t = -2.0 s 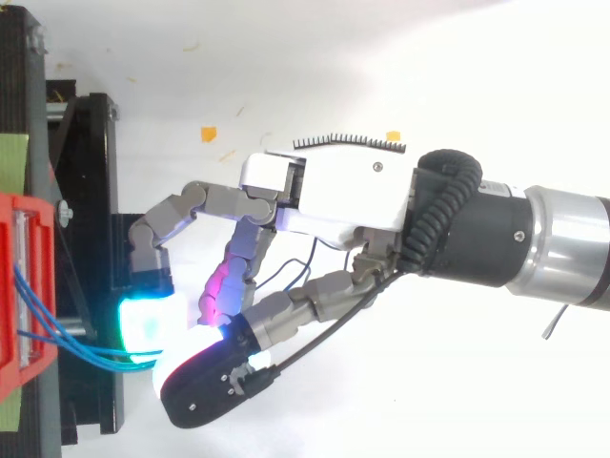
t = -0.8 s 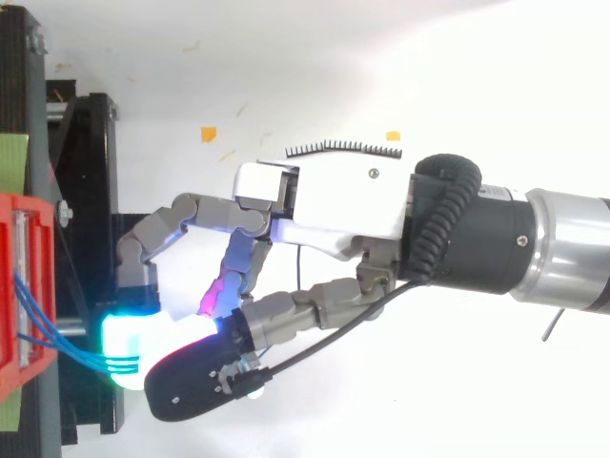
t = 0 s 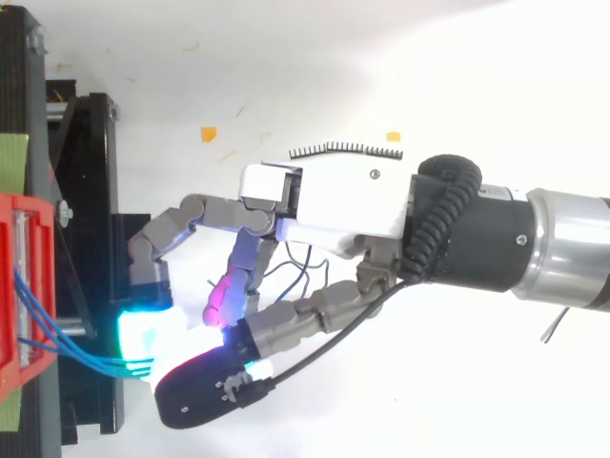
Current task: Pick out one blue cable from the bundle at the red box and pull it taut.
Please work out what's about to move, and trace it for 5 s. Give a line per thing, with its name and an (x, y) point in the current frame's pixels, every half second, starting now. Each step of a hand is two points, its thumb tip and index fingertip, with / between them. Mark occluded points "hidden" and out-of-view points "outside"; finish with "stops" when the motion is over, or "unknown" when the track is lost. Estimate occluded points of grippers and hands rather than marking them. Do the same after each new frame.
blue cable: (170, 370) (171, 362) (173, 362) (174, 371) (174, 381) (174, 389) (174, 385) (174, 381) (217, 284) (184, 330) (185, 330)
blue cable: (166, 365) (167, 358) (169, 358) (170, 367) (170, 378) (170, 386) (170, 382) (170, 378) (212, 278) (179, 324) (181, 324)
blue cable: (193, 353) (193, 342) (194, 341) (195, 351) (196, 362) (196, 370) (196, 366) (196, 363) (219, 279) (197, 311) (198, 312)
five-fingered robot hand: (159, 403)/(152, 382) (174, 382)/(169, 358) (185, 379)/(175, 353) (189, 390)/(177, 362) (191, 404)/(179, 372) (192, 414)/(181, 381) (188, 412)/(178, 383) (185, 410)/(175, 385) (158, 281)/(164, 387) (160, 365)/(166, 390) (150, 358)/(166, 390)

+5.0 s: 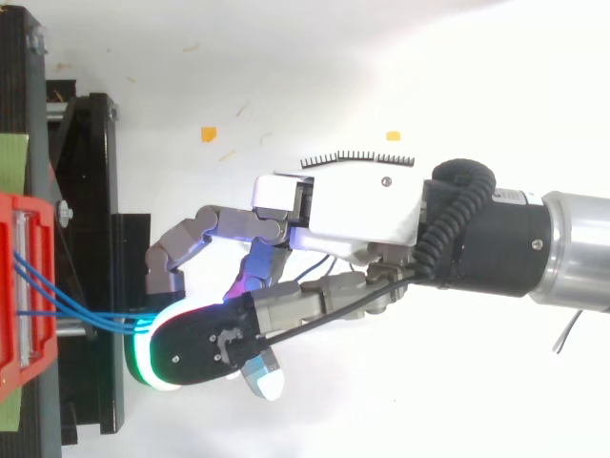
blue cable: (185, 330) (184, 327) (184, 329) (185, 332) (180, 350) (174, 370) (171, 371) stops
blue cable: (181, 324) (180, 320) (180, 322) (181, 324) (175, 344) (169, 364) (166, 366) stops
blue cable: (198, 312) (198, 310) (198, 312) (198, 315) (197, 334) (195, 351) stops
five-fingered robot hand: (150, 358)/(166, 390) (147, 321)/(163, 376) (143, 319)/(155, 363) (139, 325)/(147, 350) (140, 359)/(145, 370) (144, 396)/(146, 388) (153, 422)/(147, 395) (158, 427)/(152, 397) (154, 422)/(152, 398) (150, 418)/(154, 399) (156, 427)/(161, 398)

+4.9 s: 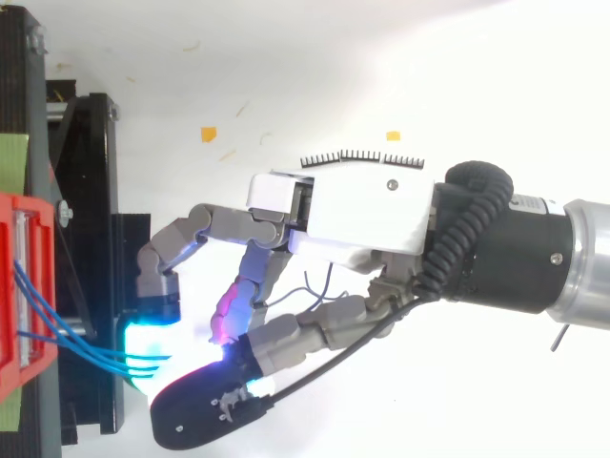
blue cable: (169, 374) (171, 371) (169, 374) (168, 375) (167, 379) (162, 388) (161, 387) (163, 381) (166, 376) (167, 373) (165, 383)
blue cable: (164, 367) (165, 365) (164, 368) (163, 369) (162, 373) (158, 381) (159, 379) (161, 375) (162, 370) (164, 366) (161, 377)
five-fingered robot hand: (153, 425)/(158, 399) (166, 437)/(168, 395) (165, 437)/(159, 400) (147, 413)/(157, 399) (150, 420)/(158, 399) (159, 432)/(156, 401) (163, 435)/(156, 401) (157, 420)/(155, 399) (153, 409)/(155, 395) (151, 404)/(157, 391) (159, 416)/(159, 391)

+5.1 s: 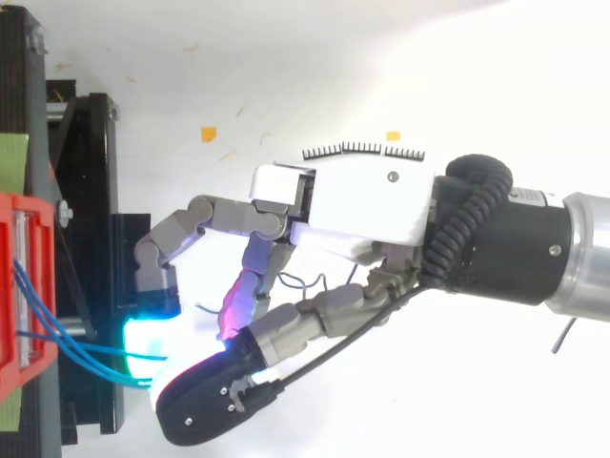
blue cable: (164, 385) (164, 388) (170, 395) (170, 392) (165, 387) (162, 381) (162, 380) (164, 389) (165, 403) (166, 409) (166, 414)
blue cable: (160, 380) (160, 383) (164, 396) (164, 392) (162, 380) (159, 373) (160, 370) (160, 384) (163, 390) (164, 396) (163, 408)
blue cable: (195, 358) (196, 360) (198, 353) (198, 351) (197, 350) (196, 343) (196, 341) (197, 341) (198, 341) (199, 346) (198, 356)
five-fingered robot hand: (161, 419)/(159, 391) (167, 426)/(161, 391) (200, 441)/(169, 389) (198, 442)/(167, 388) (196, 445)/(166, 386) (176, 426)/(155, 385) (165, 408)/(157, 384) (173, 418)/(163, 384) (192, 433)/(166, 385) (193, 439)/(168, 391) (192, 444)/(162, 404)

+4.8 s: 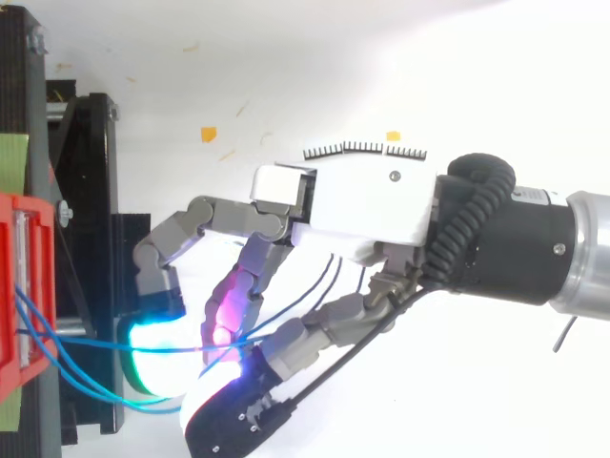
blue cable: (166, 411) (166, 415) (164, 403) (162, 385) (163, 389) (164, 394) (163, 399) (162, 404) (164, 399) (165, 395) (166, 389)
blue cable: (164, 400) (162, 414) (160, 397) (159, 373) (162, 376) (164, 378) (166, 379) (168, 379) (169, 375) (169, 372) (170, 365)
blue cable: (199, 349) (197, 364) (194, 370) (191, 375) (191, 378) (191, 381) (191, 385) (191, 392) (192, 389) (194, 387) (195, 380)
five-fingered robot hand: (190, 442)/(169, 396) (188, 443)/(153, 410) (158, 422)/(142, 403) (146, 401)/(144, 403) (156, 414)/(147, 402) (166, 428)/(149, 401) (176, 438)/(153, 401) (183, 443)/(157, 402) (187, 440)/(162, 397) (190, 437)/(168, 393) (194, 432)/(170, 385)

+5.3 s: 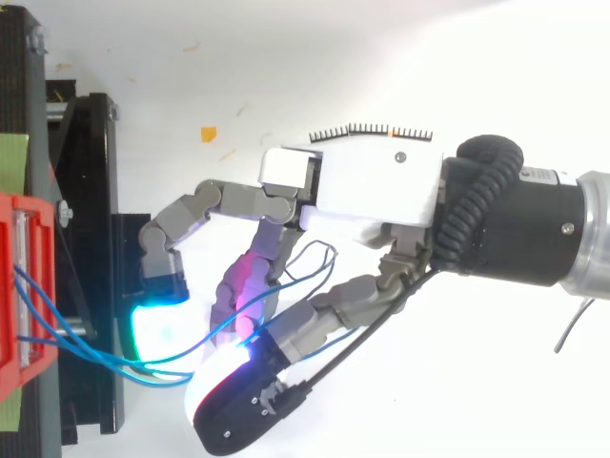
blue cable: (166, 385) (165, 388) (164, 391) (163, 393) (161, 393) (162, 389) (161, 392) (159, 402) (155, 409) (151, 415) (148, 421)
blue cable: (170, 360) (170, 360) (170, 360) (170, 359) (170, 355) (172, 347) (172, 347) (172, 354) (172, 357) stops
blue cable: (195, 374) (195, 374) (194, 373) (194, 371) (195, 359) (195, 348) (193, 351) (193, 360) stops
five-fingered robot hand: (196, 427)/(171, 380) (199, 429)/(171, 380) (201, 430)/(171, 380) (203, 432)/(169, 381) (201, 433)/(159, 378) (187, 416)/(156, 373) (176, 397)/(160, 373) (192, 412)/(164, 374) (203, 414)/(165, 375) (213, 415)/(167, 375) (222, 417)/(168, 376)

